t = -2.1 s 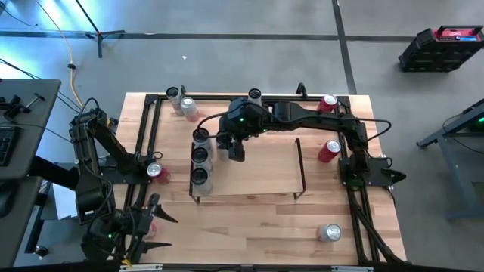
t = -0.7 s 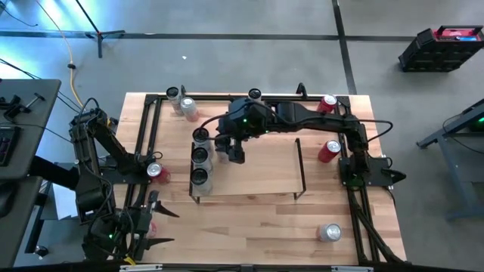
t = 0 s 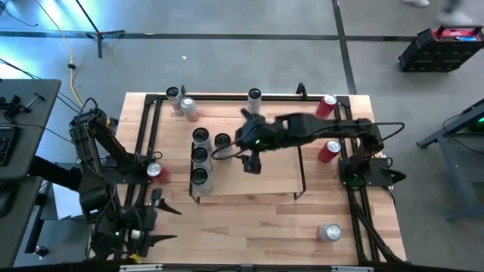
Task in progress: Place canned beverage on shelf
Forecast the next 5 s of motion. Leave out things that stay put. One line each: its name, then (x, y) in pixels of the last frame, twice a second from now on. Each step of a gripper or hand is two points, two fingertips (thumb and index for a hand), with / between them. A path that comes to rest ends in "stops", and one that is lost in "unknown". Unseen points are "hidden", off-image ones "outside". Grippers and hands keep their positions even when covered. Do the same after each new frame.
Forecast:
robot's left gripper: (181, 216)/(177, 236) (183, 215)/(179, 236) (183, 215)/(179, 236) (183, 215)/(180, 236) (183, 215)/(180, 236) (183, 215)/(180, 236) (183, 205)/(180, 226) (184, 208)/(179, 229) (186, 198)/(183, 222) (180, 140)/(182, 162) (181, 134)/(183, 155)
robot's right gripper: (236, 155)/(239, 137) (227, 157)/(233, 141) (226, 158)/(231, 141) (225, 156)/(228, 138) (224, 153)/(227, 135) (223, 151)/(226, 133) (223, 154)/(226, 136) (224, 150)/(228, 130) (249, 119)/(256, 101) (246, 97)/(256, 85) (247, 96)/(258, 85)

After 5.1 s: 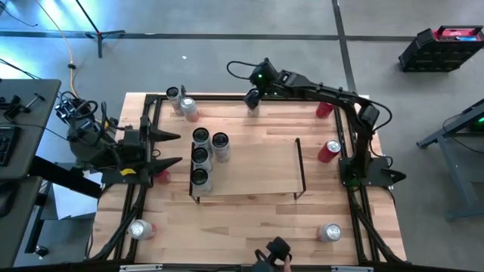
silver can with black top: (254, 103) (254, 103) (254, 103) (253, 115) (252, 146) (250, 176) (242, 176) (236, 172) (234, 170) stops
human hand: (275, 265)/(288, 256) (274, 267)/(286, 259) (273, 269)/(283, 263) (272, 270)/(282, 264) outside outside outside outside outside outside outside
robot's left gripper: (181, 137)/(183, 158) (185, 144)/(185, 166) (185, 146)/(185, 167) (180, 141)/(179, 162) (173, 131)/(170, 154) (169, 127)/(165, 149) (172, 132)/(168, 155) (176, 136)/(172, 159) stops
robot's right gripper: (246, 97)/(258, 86) (245, 99)/(258, 89) (247, 97)/(258, 91) (247, 97)/(255, 90) (249, 114)/(255, 101) (250, 182)/(247, 165) (238, 186)/(232, 169) (236, 179)/(231, 164) (233, 178)/(228, 162) (230, 177)/(224, 157) (220, 156)/(221, 135)

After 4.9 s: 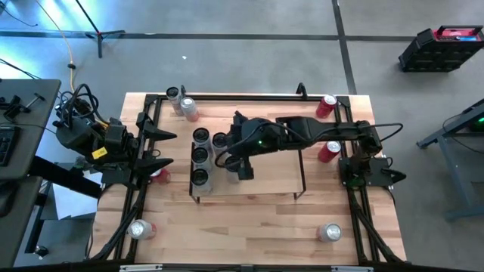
robot's right gripper: (221, 163)/(219, 142) (220, 150)/(220, 129) (219, 148)/(220, 128) (220, 147)/(220, 128) (220, 146)/(220, 127) (221, 148)/(221, 129) (221, 149)/(221, 130) (223, 150)/(223, 130) (220, 148)/(220, 129) stops

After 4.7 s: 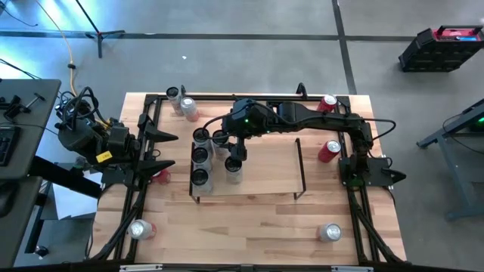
robot's left gripper: (178, 139)/(175, 162) (178, 140)/(175, 163) (179, 140)/(176, 163) (179, 140)/(176, 163) (179, 147)/(173, 171) (178, 165)/(169, 190) (180, 172)/(172, 197) (176, 183)/(165, 208) stops
robot's right gripper: (220, 145)/(222, 126) (221, 145)/(222, 126) (221, 145)/(222, 126) (220, 145)/(222, 124) (243, 176)/(239, 152) (270, 200)/(271, 176) (256, 199)/(260, 178) (239, 187)/(242, 166) (235, 186)/(236, 165) (239, 200)/(239, 179) (234, 187)/(235, 166)

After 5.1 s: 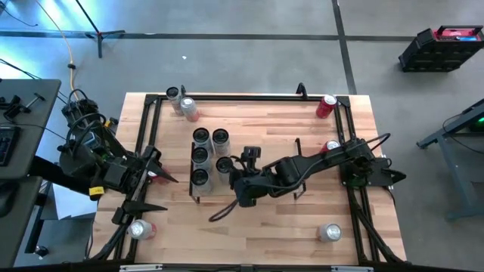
silver can with black top: (225, 171) (224, 170) (223, 168) (223, 167) (223, 167) (223, 167) (223, 166) (223, 165) (222, 162) stops
robot's right gripper: (234, 183)/(236, 162) (233, 197)/(236, 176) (230, 184)/(234, 163) (230, 184)/(236, 165) (228, 182)/(236, 165) (227, 179)/(236, 164) (227, 176)/(237, 163) (222, 174)/(232, 161) (220, 170)/(230, 156) (218, 169)/(228, 156) (218, 173)/(228, 157)

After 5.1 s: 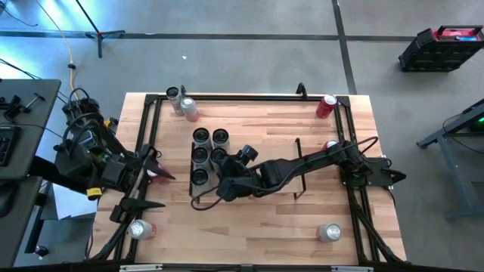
robot's left gripper: (175, 181)/(166, 206) (174, 180)/(165, 205) (175, 180)/(165, 205) (175, 180)/(165, 205) (174, 179)/(164, 205) (172, 141)/(170, 164) (179, 126)/(181, 148) (173, 115)/(176, 136) (173, 116)/(176, 137) stops
robot's right gripper: (218, 173)/(228, 157) (218, 170)/(230, 155) (216, 171)/(228, 156) (217, 164)/(230, 150) (218, 171)/(230, 154) (221, 175)/(223, 152) (218, 171)/(217, 150) (219, 174)/(217, 153) stops

